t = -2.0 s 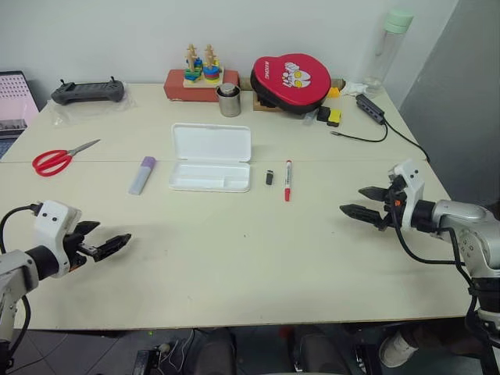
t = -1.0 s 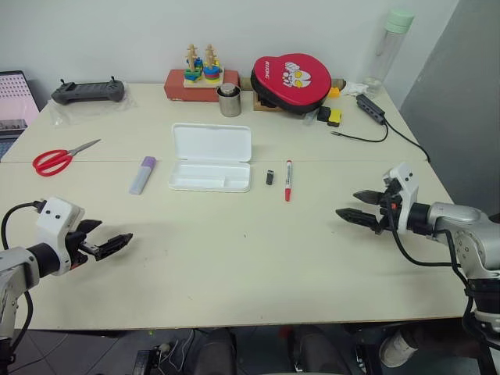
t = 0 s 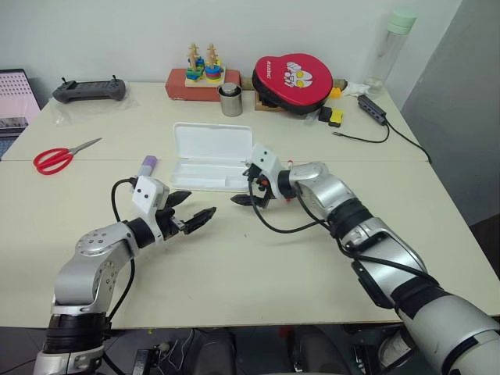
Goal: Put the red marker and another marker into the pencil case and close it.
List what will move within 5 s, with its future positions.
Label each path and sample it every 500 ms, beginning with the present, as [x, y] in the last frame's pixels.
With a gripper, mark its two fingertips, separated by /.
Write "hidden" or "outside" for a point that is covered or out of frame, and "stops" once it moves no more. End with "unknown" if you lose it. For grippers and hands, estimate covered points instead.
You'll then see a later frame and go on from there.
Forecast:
white plastic pencil case: [211, 158] [213, 157] [221, 157] [208, 174] [206, 192] stops
red and white marker: [288, 180] [288, 180] [288, 180] [288, 180] [288, 180] [288, 180] [289, 180] [290, 180] [302, 169] [227, 175] [218, 206]
left gripper: [191, 192]/[216, 208] [192, 191]/[218, 206] [186, 187]/[213, 201] [166, 191]/[193, 206] [159, 204]/[185, 224] [204, 195]/[226, 219] [220, 183]/[243, 205] [236, 171]/[260, 192] [235, 169]/[259, 189] [155, 188]/[183, 200] [144, 191]/[175, 200]
right gripper: [242, 173]/[230, 198] [235, 179]/[230, 197] [230, 189]/[229, 195] [230, 207]/[229, 213] [253, 203]/[247, 213] [300, 159]/[279, 174] [298, 172]/[283, 180] [296, 184]/[288, 186] [309, 173]/[301, 176] [238, 172]/[235, 181] [220, 203]/[219, 210]

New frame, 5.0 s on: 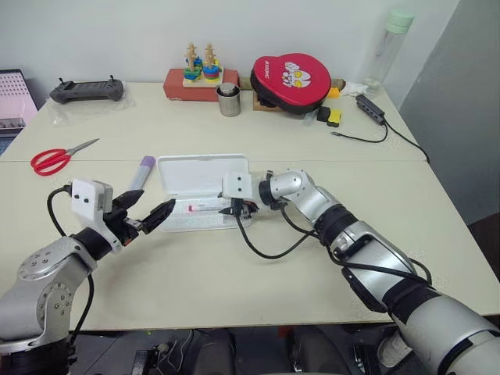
purple highlighter marker: [142, 175] [143, 175] [146, 174] [160, 171] [192, 167] [195, 213] [196, 219] stops
left gripper: [144, 191]/[175, 200] [139, 189]/[170, 196] [135, 185]/[164, 187] [146, 180]/[166, 184] [173, 172]/[185, 183] [177, 205]/[179, 221] [181, 210]/[180, 228] [216, 167]/[228, 198] [226, 158]/[249, 180] [224, 159]/[249, 181] [209, 172]/[233, 195]
right gripper: [220, 205]/[218, 212] [217, 172]/[214, 204] [222, 136]/[209, 172] [233, 124]/[218, 162] [254, 133]/[242, 171] [262, 152]/[253, 190] [262, 161]/[254, 199] [285, 160]/[262, 178] [281, 173]/[262, 176] [281, 169]/[272, 171] [265, 179]/[260, 182]

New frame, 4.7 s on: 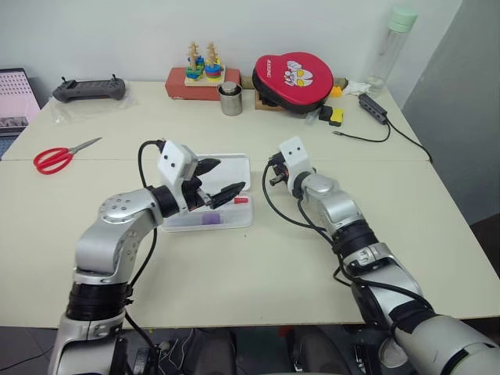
white plastic pencil case: [206, 192] [205, 191] [204, 190] [203, 190] [203, 190] [203, 190] [198, 195] [185, 210] [178, 224] stops
red and white marker: [221, 201] [220, 200] [219, 200] [218, 200] [218, 200] [218, 200] [213, 202] [200, 211] [193, 220] hidden hidden
purple highlighter marker: [196, 219] [195, 218] [194, 217] [194, 217] [194, 217] [194, 217] [189, 221] [175, 230] [166, 236] hidden hidden
small black USB drive: [278, 166] [253, 194] [235, 214] [238, 210] [240, 212] [240, 212] [235, 215] [222, 224] [214, 233] hidden hidden
left gripper: [220, 161]/[245, 184] [201, 179]/[224, 202] [185, 194]/[208, 216] [184, 191]/[208, 214] [171, 180]/[198, 197] [149, 169]/[182, 178] [149, 171]/[182, 180] [147, 179]/[178, 188] [134, 206]/[164, 217] [126, 220]/[157, 230] [126, 212]/[158, 222]
right gripper: [281, 162]/[274, 164] [254, 190]/[250, 194] [233, 211]/[231, 216] [237, 200]/[233, 212] [235, 165]/[228, 181] [235, 132]/[230, 135] [239, 146]/[235, 149] [220, 172]/[218, 175] [206, 207]/[205, 211] [208, 222]/[207, 225] [209, 225]/[208, 229]

